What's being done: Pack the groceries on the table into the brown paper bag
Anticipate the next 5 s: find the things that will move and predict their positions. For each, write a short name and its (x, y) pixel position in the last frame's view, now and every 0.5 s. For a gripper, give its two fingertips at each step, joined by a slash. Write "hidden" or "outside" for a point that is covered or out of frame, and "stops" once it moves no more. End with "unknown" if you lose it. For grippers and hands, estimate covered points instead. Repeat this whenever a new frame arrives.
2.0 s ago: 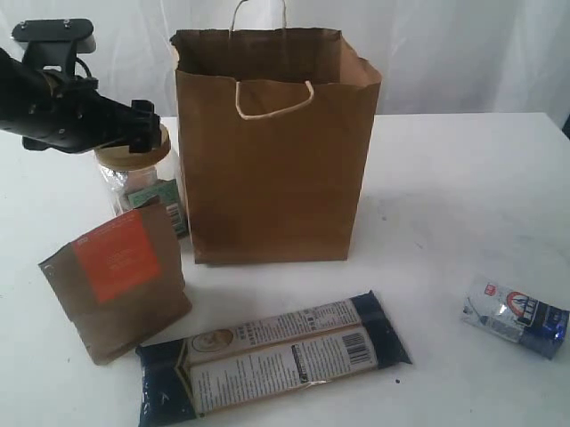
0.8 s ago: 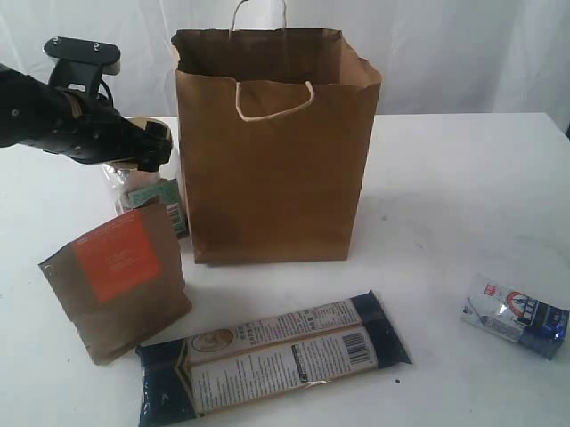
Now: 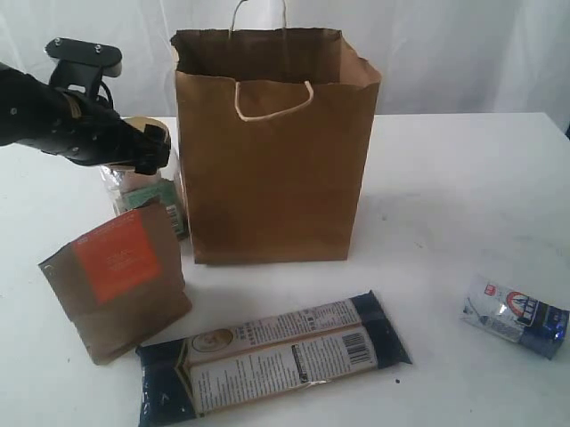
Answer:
clear jar with gold lid and green label: (144, 184) (100, 167) (70, 86) (82, 23) (102, 5) (146, 7) (203, 15) (233, 21) (244, 31) (251, 44) (251, 63)
robot's left gripper: (96, 143)/(170, 149) (41, 109)/(128, 118) outside/(89, 11) outside outside outside outside outside outside outside outside

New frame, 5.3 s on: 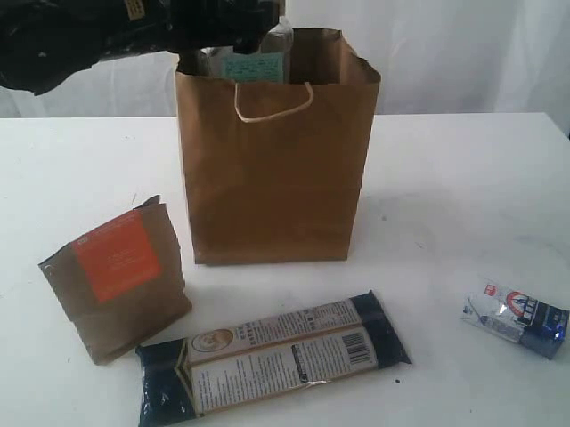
clear jar with gold lid and green label: (250, 74) (248, 81) (227, 99) hidden hidden hidden hidden hidden hidden hidden hidden
brown pouch with orange label: (120, 279) (120, 279) (120, 279) (120, 279) (120, 279) (120, 279) (120, 279) (120, 279) (120, 279) (110, 218) (84, 65)
brown paper bag with handles: (274, 147) (274, 147) (262, 148) stops
robot's left gripper: (200, 3)/outside (197, 14)/(275, 10) (202, 8)/(286, 5) (201, 11)/(285, 8) (201, 11)/(285, 8) outside outside outside/(63, 181) (69, 205)/(138, 253) (127, 246)/(135, 250) outside

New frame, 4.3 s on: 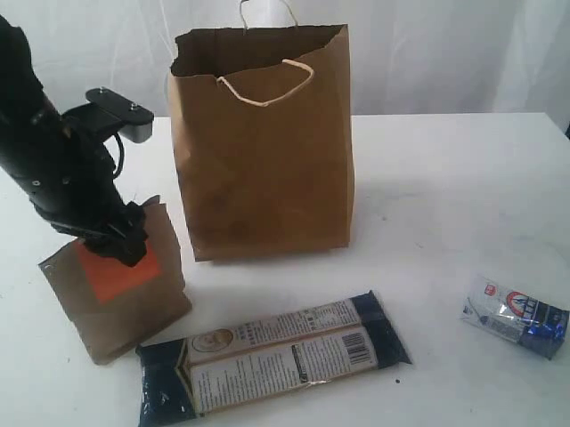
brown pouch with orange label: (120, 279) (94, 126) (90, 3) (176, 1) (196, 4) (221, 21) (232, 31) (238, 35) (238, 37) (242, 36) (249, 39)
robot's left gripper: (99, 229)/(149, 255) (48, 118)/(57, 124) outside outside outside outside (212, 3)/(222, 9) outside (214, 5)/(223, 11) outside/(230, 3) (231, 0)/(239, 9)

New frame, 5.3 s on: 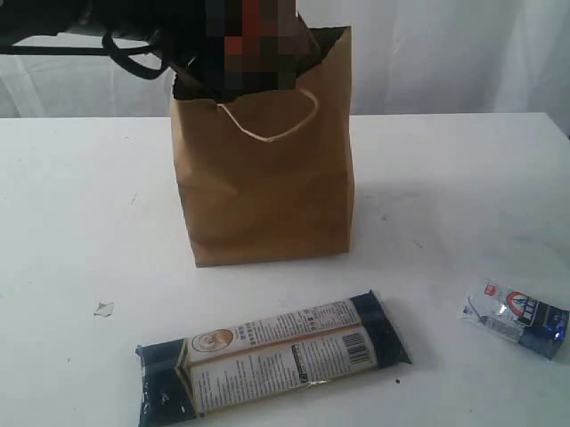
brown pouch with orange label: (250, 44) (258, 93) (265, 124) stops
robot's left gripper: (229, 6)/(238, 15) (234, 3)/(266, 40) outside/(274, 38) outside/(232, 1) outside outside outside (71, 242)/(114, 292) (83, 210)/(130, 247) outside outside

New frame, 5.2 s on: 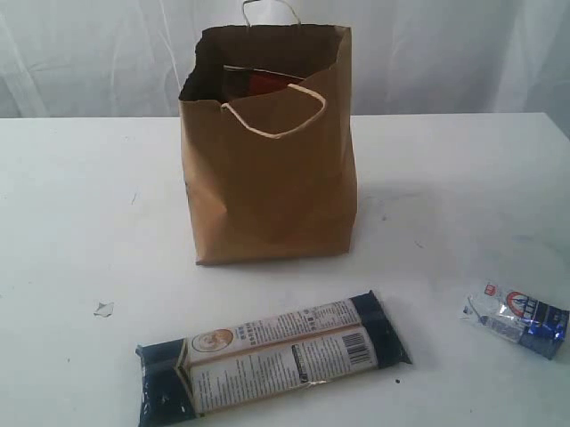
robot's right gripper: outside outside outside outside outside outside outside outside outside (557, 263)/outside (524, 315)/(560, 267)

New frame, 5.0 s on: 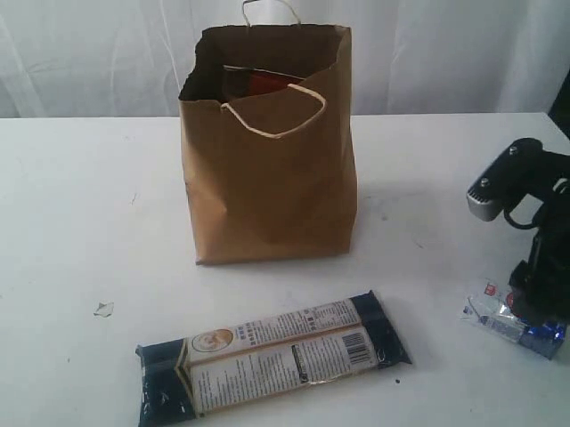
small blue and white packet: (516, 317) (516, 317) (516, 317) (498, 271) (464, 195) (403, 74) (333, 8) (295, 28) (292, 41) (288, 51) hidden
robot's right gripper: (524, 315)/(560, 267) (513, 335)/(529, 284) (497, 350)/(512, 302) (479, 348)/(506, 326) (457, 144)/(499, 132) outside outside (273, 14)/outside (259, 26)/(298, 6) (249, 22)/outside (250, 26)/outside

